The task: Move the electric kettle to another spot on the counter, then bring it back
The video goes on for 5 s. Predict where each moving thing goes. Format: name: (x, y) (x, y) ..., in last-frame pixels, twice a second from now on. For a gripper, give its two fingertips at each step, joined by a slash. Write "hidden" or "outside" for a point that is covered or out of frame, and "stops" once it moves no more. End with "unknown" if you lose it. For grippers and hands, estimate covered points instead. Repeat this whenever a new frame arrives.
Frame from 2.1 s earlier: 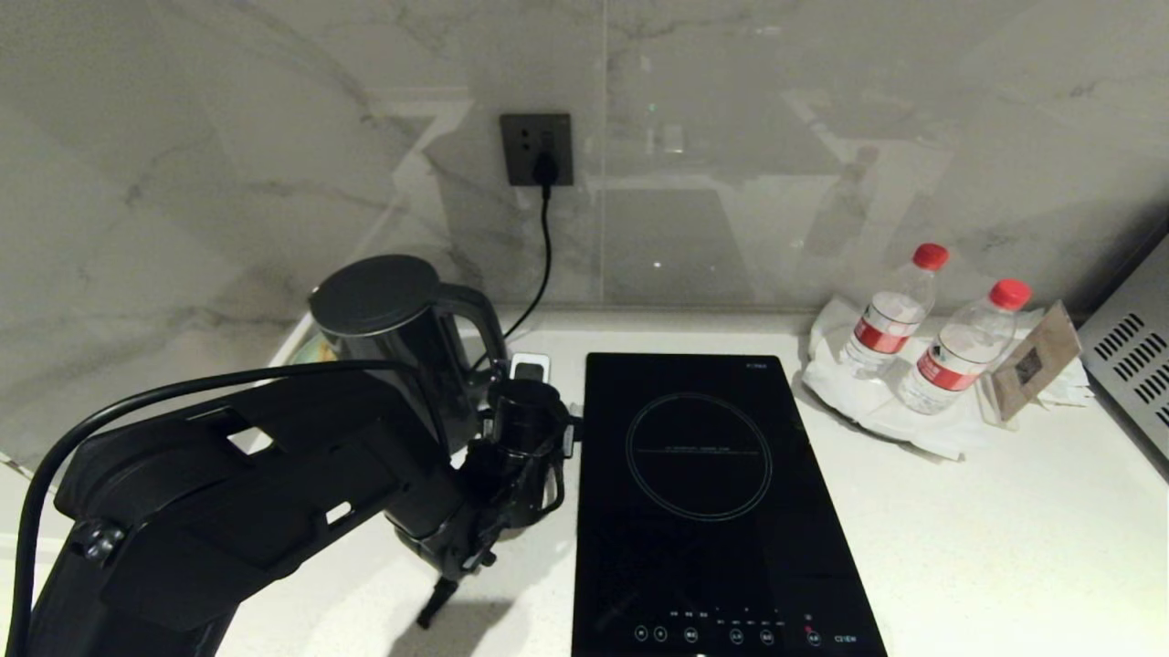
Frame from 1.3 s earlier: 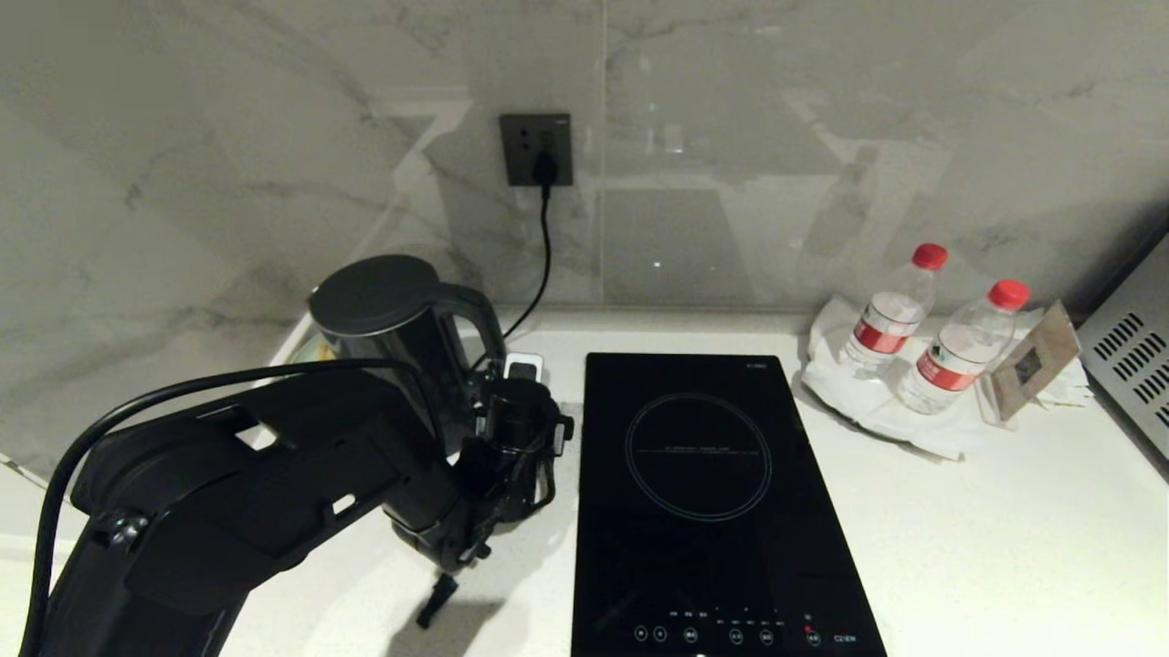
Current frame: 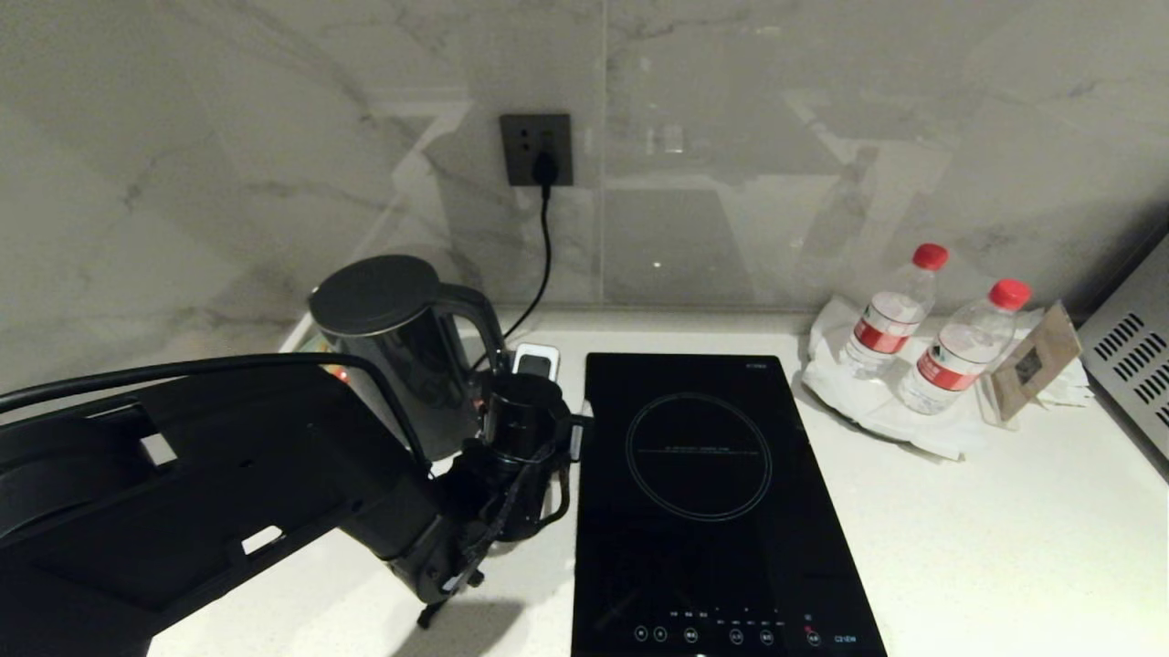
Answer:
robot's left gripper: (508, 387)/(588, 394) (499, 392)/(581, 399) (503, 416)/(580, 425) (508, 416)/(580, 422) (499, 415)/(570, 419) (494, 407)/(565, 409) (491, 401)/(562, 404) (489, 420)/(562, 424) (474, 407)/(558, 412) (467, 371)/(560, 373) (482, 349)/(573, 348)

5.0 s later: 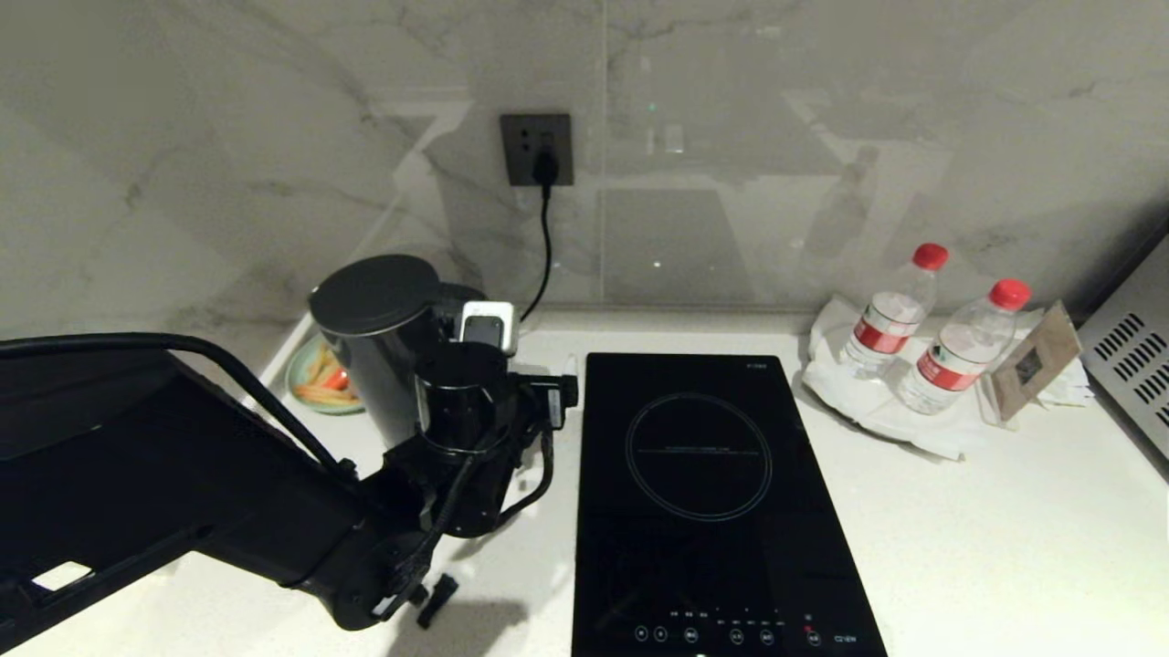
robot's left gripper: (482, 349)/(573, 348) (495, 340)/(583, 339) (489, 336)/(574, 334) (485, 329)/(570, 325) (486, 313)/(571, 307) (492, 307)/(573, 301) (492, 301)/(572, 294) (490, 296)/(571, 290) (482, 291)/(563, 284) (497, 289)/(539, 285) (500, 283)/(518, 281)

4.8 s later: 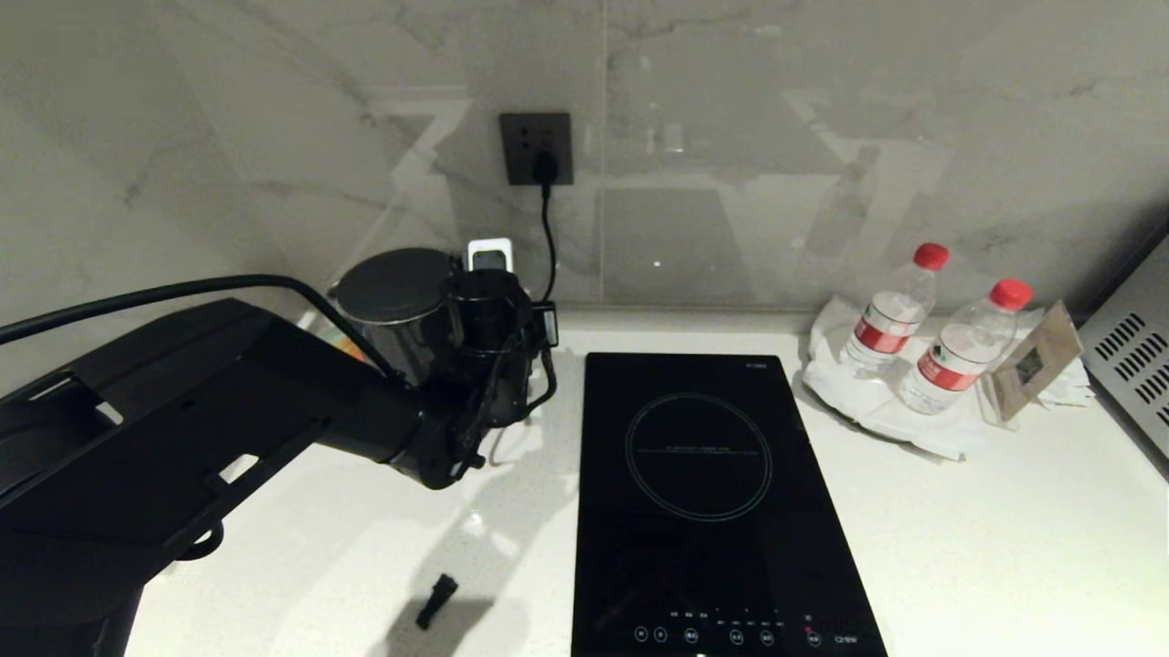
black electric kettle: (422, 352) (410, 348) (391, 334) (346, 343) (298, 353) (273, 368) (256, 384) (255, 399) (245, 409) (187, 468) (114, 511)
robot's left gripper: (506, 287)/(525, 285) (490, 277)/(508, 275) (481, 254)/(501, 252) (455, 266)/(477, 265) (413, 272)/(437, 271) (387, 272)/(413, 271) (379, 285)/(406, 284) (381, 296)/(407, 295) (376, 309)/(403, 309) (318, 347)/(348, 346) (212, 374)/(247, 372)

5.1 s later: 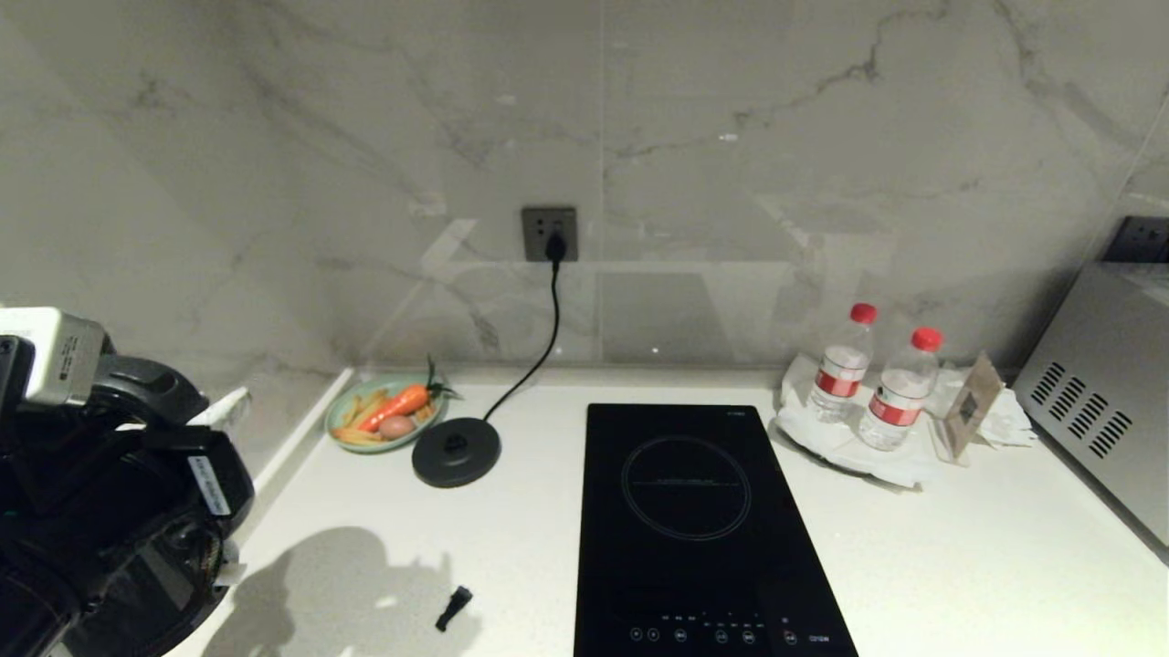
black electric kettle: (104, 516) (100, 522) (95, 527) (101, 530) (106, 530) (110, 525) (112, 518) (113, 511) (116, 479) (129, 466) (114, 481)
robot's left gripper: (203, 382)/(238, 380) (180, 386)/(216, 382) (185, 387)/(219, 383) (198, 395)/(232, 391) (210, 392)/(243, 389) (208, 390)/(241, 386) (206, 382)/(239, 378) (206, 380)/(240, 376) (197, 348)/(230, 342) (198, 340)/(226, 334) (176, 377)/(203, 371)

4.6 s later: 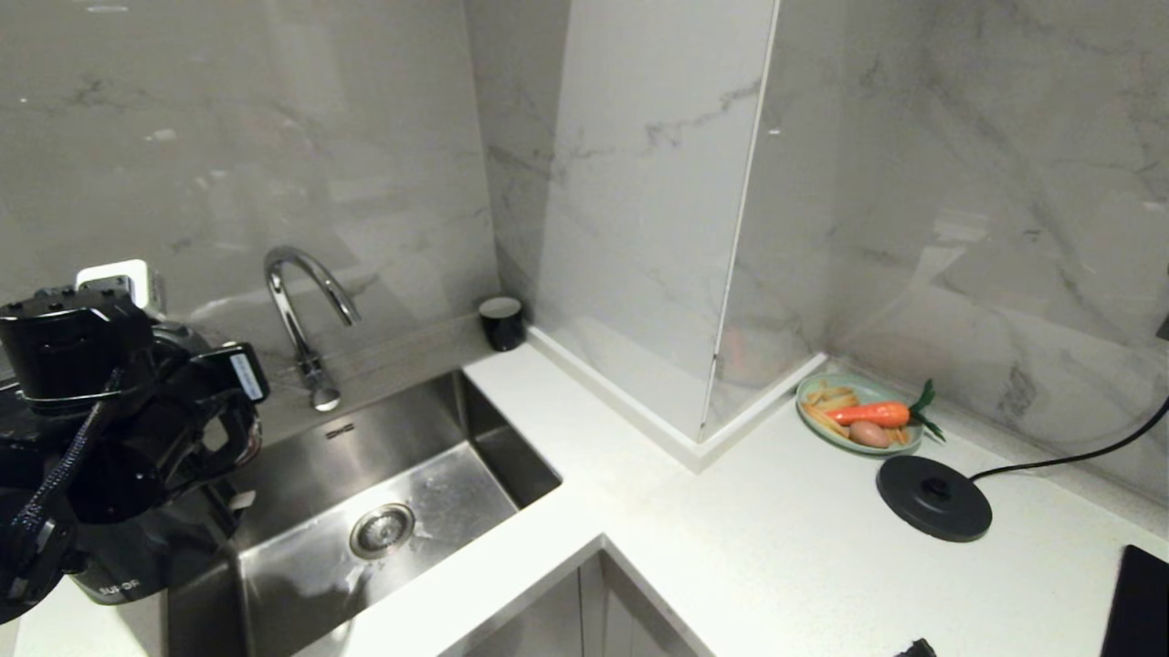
black electric kettle: (132, 464) (110, 486) (88, 508) (69, 528) (58, 542) (55, 550) stops
robot's left gripper: (198, 347)/(226, 340) (165, 384)/(192, 377) (146, 411)/(172, 403) (124, 439)/(150, 430) (110, 463)/(135, 453) (103, 468)/(129, 459) (90, 482)/(148, 462) (78, 487)/(169, 455) (86, 530)/(193, 493) (93, 535)/(206, 499) (122, 460)/(177, 450)

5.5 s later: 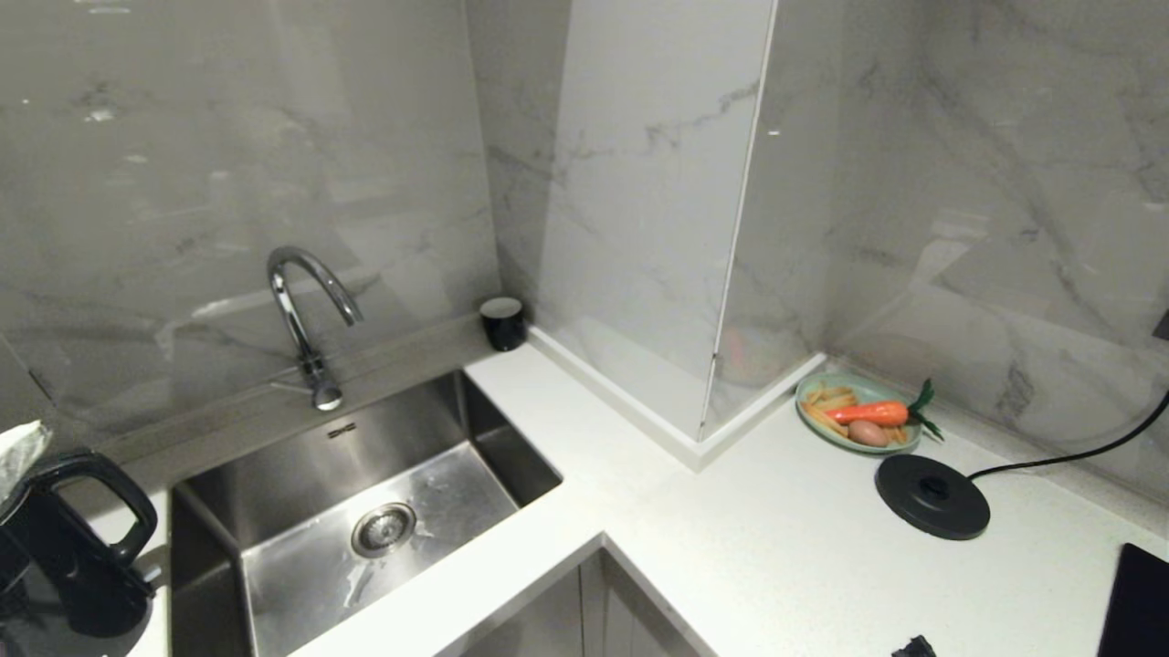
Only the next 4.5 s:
black electric kettle: (55, 557) (55, 557) (55, 557) (55, 557) (86, 543) (205, 493) (339, 445) (516, 404) (534, 400) (511, 383)
robot's left gripper: (26, 417)/(31, 416) outside outside outside outside stops

